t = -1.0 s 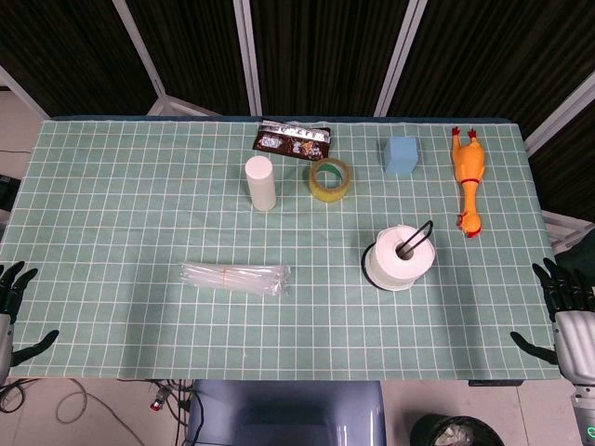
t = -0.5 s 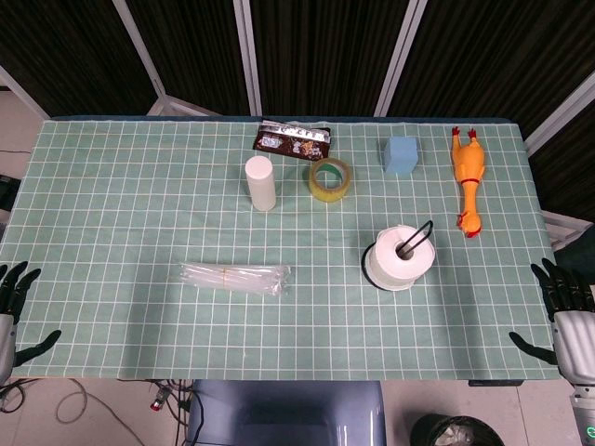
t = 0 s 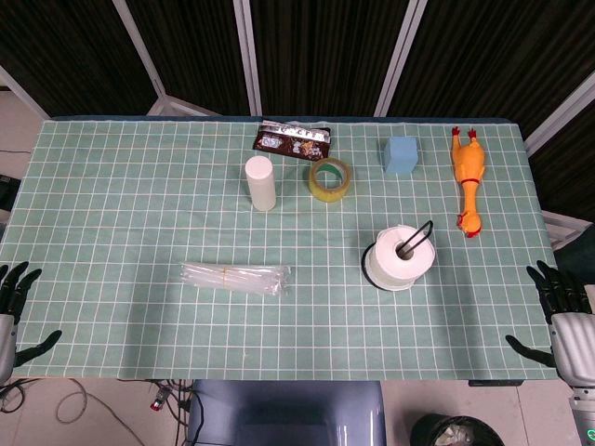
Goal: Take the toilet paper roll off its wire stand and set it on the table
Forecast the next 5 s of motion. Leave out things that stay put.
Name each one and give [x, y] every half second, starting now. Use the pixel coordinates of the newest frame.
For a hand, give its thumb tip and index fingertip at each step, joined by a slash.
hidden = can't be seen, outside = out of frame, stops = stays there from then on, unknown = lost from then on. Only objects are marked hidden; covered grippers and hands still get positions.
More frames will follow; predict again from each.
white toilet paper roll: [400, 257] [400, 257] [400, 257] [400, 257] [400, 257] [399, 256] [396, 252] [393, 253] [405, 240] [424, 215] [457, 179]
black wire stand: [397, 256] [397, 256] [397, 256] [397, 256] [397, 256] [397, 256] [395, 253] [392, 253] [397, 246] [397, 238] [401, 229]
right robot hand: [507, 336]/[527, 268] [482, 345]/[502, 273] [443, 328]/[467, 263] [416, 306]/[447, 254] [405, 298]/[441, 251] [389, 285]/[429, 243] [380, 276]/[420, 243] [377, 274]/[416, 242] [390, 261]/[431, 230] [407, 239]/[453, 203] [436, 210]/[490, 166]

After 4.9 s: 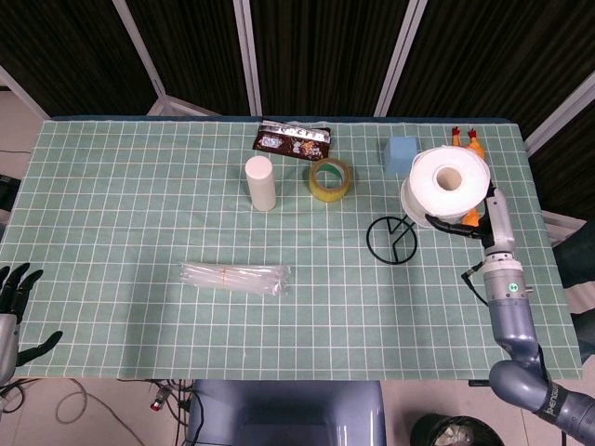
white toilet paper roll: [445, 187] [504, 147] [531, 196] [494, 257] [437, 280] [411, 288] [401, 296] [397, 300] [404, 302] stops
right robot hand: [426, 216]/[477, 174] [477, 182]/[540, 135] [507, 226]/[565, 184] [477, 283]/[526, 244] [424, 304]/[464, 269] [398, 312]/[436, 276] [389, 321]/[426, 279] [390, 327]/[422, 277] [439, 319]/[474, 258] [506, 309]/[545, 243] [514, 324]/[533, 256]

